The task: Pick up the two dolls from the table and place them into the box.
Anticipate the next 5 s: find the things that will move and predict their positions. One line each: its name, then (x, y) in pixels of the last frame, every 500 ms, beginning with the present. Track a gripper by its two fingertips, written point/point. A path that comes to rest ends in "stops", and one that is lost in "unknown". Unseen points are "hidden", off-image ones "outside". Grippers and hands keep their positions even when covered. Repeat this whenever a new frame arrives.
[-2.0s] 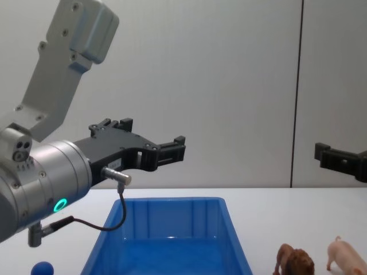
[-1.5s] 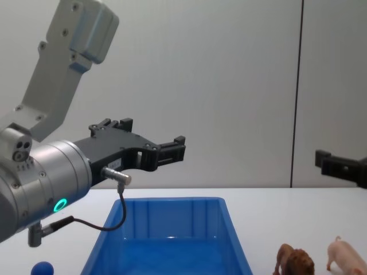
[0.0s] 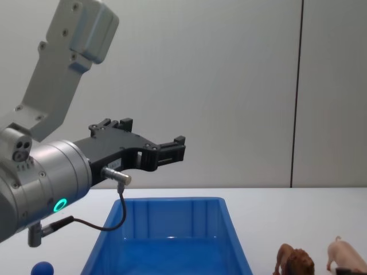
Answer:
pink toy pig: (349, 260) (349, 260) (348, 246) (329, 195) (267, 176) (197, 226) (165, 265) stops
right gripper: (341, 274)/(366, 256) (344, 274)/(366, 264) (356, 261)/(366, 254) (336, 208)/(358, 202) (274, 188)/(294, 182) (215, 193)/(241, 184) (196, 204)/(234, 190) (217, 212)/(262, 196) (249, 224)/(296, 206) (266, 249)/(313, 232) (277, 269)/(319, 255)

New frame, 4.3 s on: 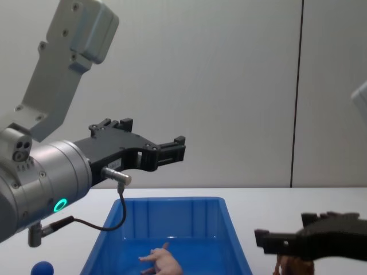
brown toy lion: (294, 264) (294, 264) (296, 262) (290, 245) (275, 209) (247, 188) (188, 222) (145, 274) stops
left gripper: (127, 123)/(180, 142) (127, 123)/(180, 142) (127, 123)/(180, 142) (127, 123)/(180, 142) (127, 123)/(180, 142) (127, 123)/(180, 142) (127, 123)/(180, 142) (127, 123)/(180, 142) (126, 124)/(179, 143) (114, 128)/(168, 149) (69, 150)/(124, 172)
right gripper: (261, 237)/(309, 220) (272, 268)/(319, 250) (285, 272)/(318, 263) (285, 259)/(311, 254) (270, 226)/(296, 218) (243, 206)/(268, 196) (205, 206)/(234, 192) (203, 204)/(244, 184) (237, 206)/(280, 185) (266, 211)/(309, 189) (272, 213)/(315, 190)

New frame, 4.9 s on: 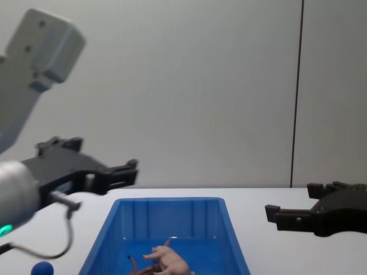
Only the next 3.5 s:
blue round-headed toy: (42, 274) (42, 274) (42, 274) (42, 274) (44, 274) (45, 273) (52, 237) (101, 200)
left gripper: (77, 143)/(133, 165) (38, 181)/(90, 202) (0, 219)/(47, 239) (0, 249)/(53, 268) (14, 260)/(55, 271) (28, 271)/(56, 274) (41, 236)/(71, 245) (89, 189)/(120, 204)

